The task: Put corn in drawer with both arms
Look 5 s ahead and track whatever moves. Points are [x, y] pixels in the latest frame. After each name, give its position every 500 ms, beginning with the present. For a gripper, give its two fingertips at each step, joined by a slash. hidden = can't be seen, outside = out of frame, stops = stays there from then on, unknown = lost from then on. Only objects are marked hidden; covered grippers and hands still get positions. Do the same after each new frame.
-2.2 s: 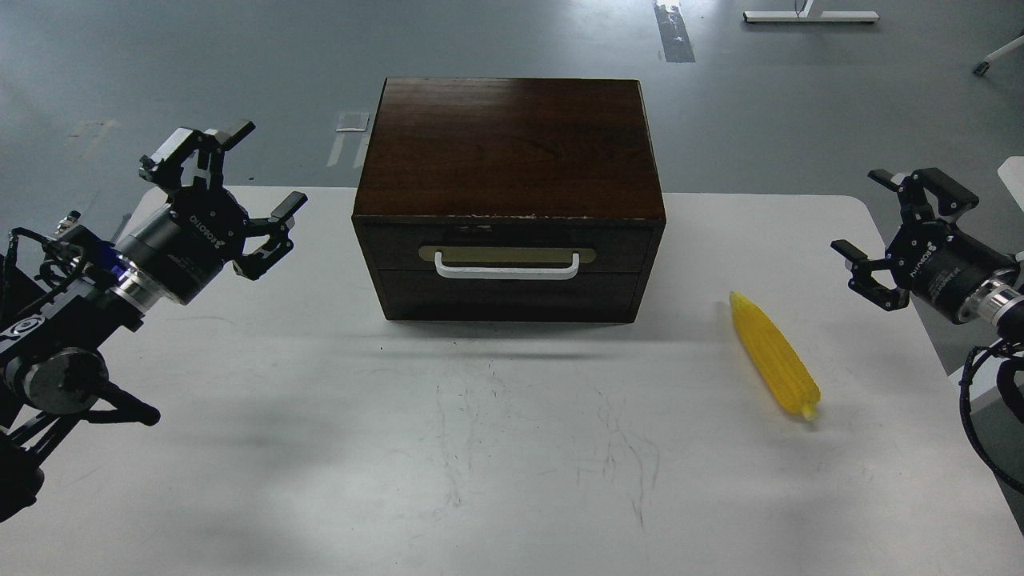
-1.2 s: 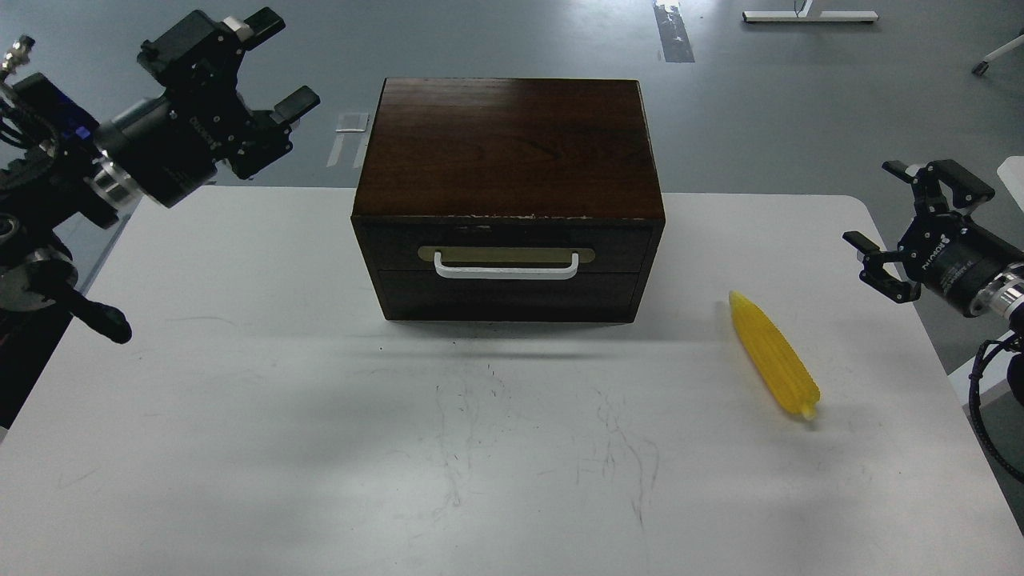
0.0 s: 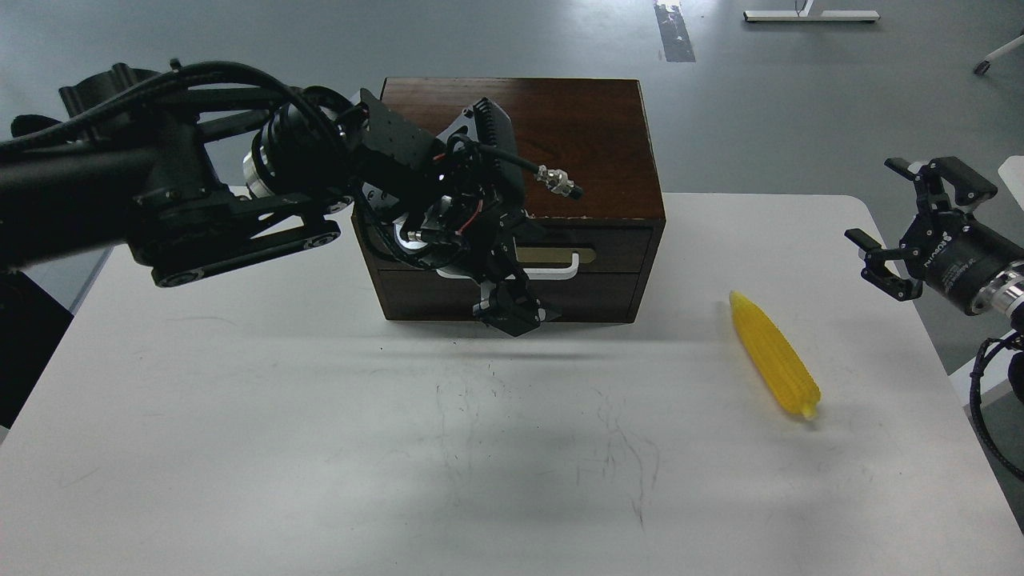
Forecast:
dark wooden drawer with white handle: [507, 246] [507, 246] [507, 246] [507, 246] [507, 247] [507, 248] [510, 262] [514, 275] stops
robot's left gripper: [552, 314]/[539, 241] [534, 320]/[522, 250] [526, 324]/[514, 256] [522, 331]/[509, 264] [519, 334]/[506, 267] [510, 348]/[499, 282] [515, 391]/[511, 320] [519, 426]/[520, 351] [521, 424]/[522, 349] [527, 422]/[529, 346] [536, 426]/[539, 350]

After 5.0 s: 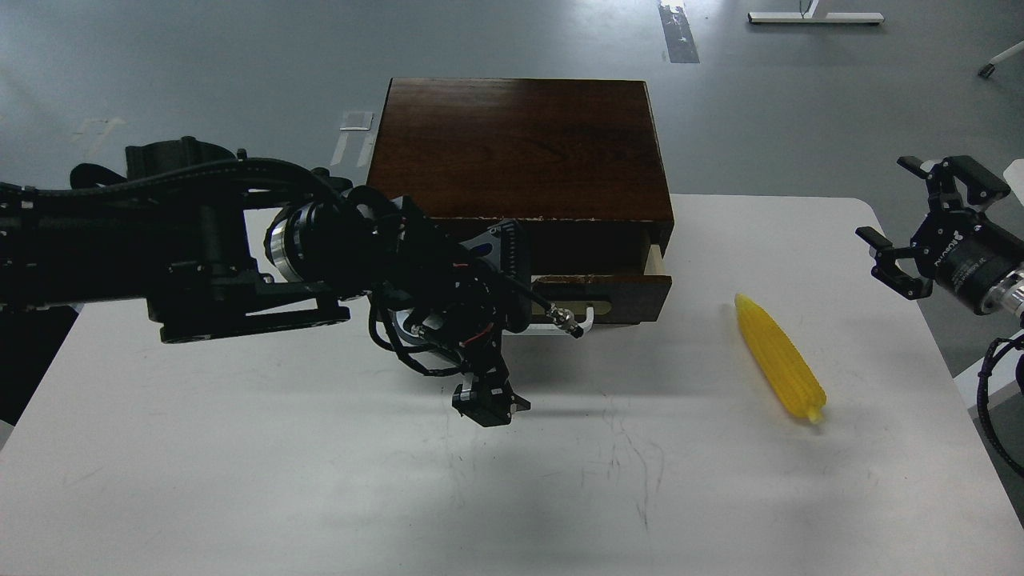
robot's left gripper: [536, 427]/[539, 350] [540, 424]/[543, 347] [546, 439]/[551, 361] [556, 422]/[561, 342] [634, 379]/[624, 295] [655, 141]/[609, 134] outside/[419, 27] [285, 47]/[321, 122] [277, 74]/[309, 145] stops
robot's right gripper: [906, 160]/[865, 225] [907, 161]/[865, 226] [908, 161]/[866, 226] [907, 161]/[866, 226] [907, 161]/[866, 226] [908, 161]/[867, 226] [911, 162]/[871, 227] [915, 179]/[891, 244] [898, 191]/[917, 240] [836, 283]/[887, 288] [779, 350]/[826, 342]

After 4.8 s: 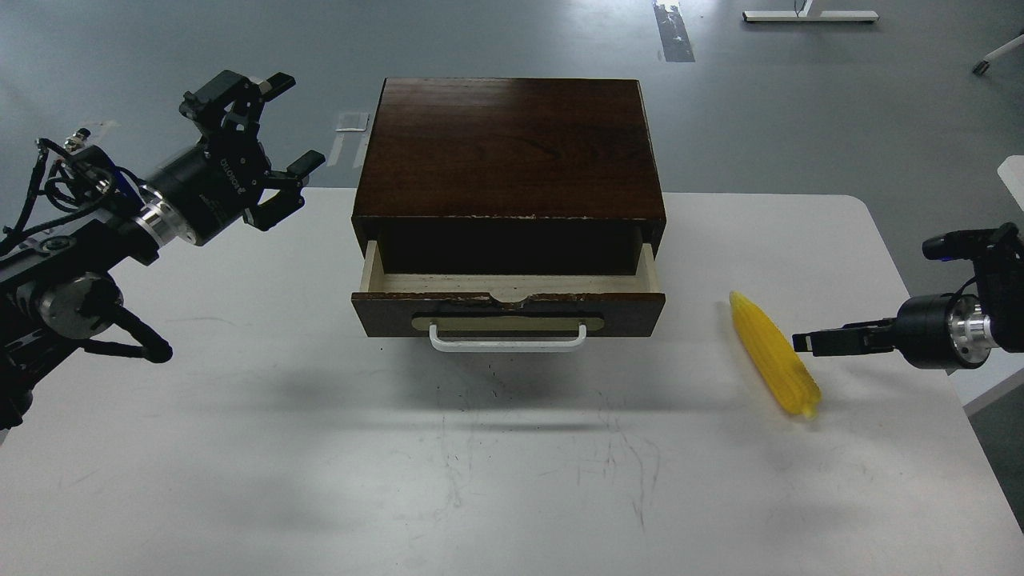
yellow corn cob: [776, 355] [776, 355] [778, 355] [779, 171] [613, 128] [518, 199] [506, 235] [523, 263] [532, 280] stops
robot's right gripper: [797, 341]/[846, 335] [759, 364]/[801, 356] [769, 377]/[776, 375] [767, 191]/[777, 188] [585, 170]/[594, 158] [528, 241]/[531, 226] [529, 263]/[530, 235] [537, 280]/[540, 224] [530, 267]/[540, 196] [579, 58]/[628, 49] [761, 47]/[745, 114]

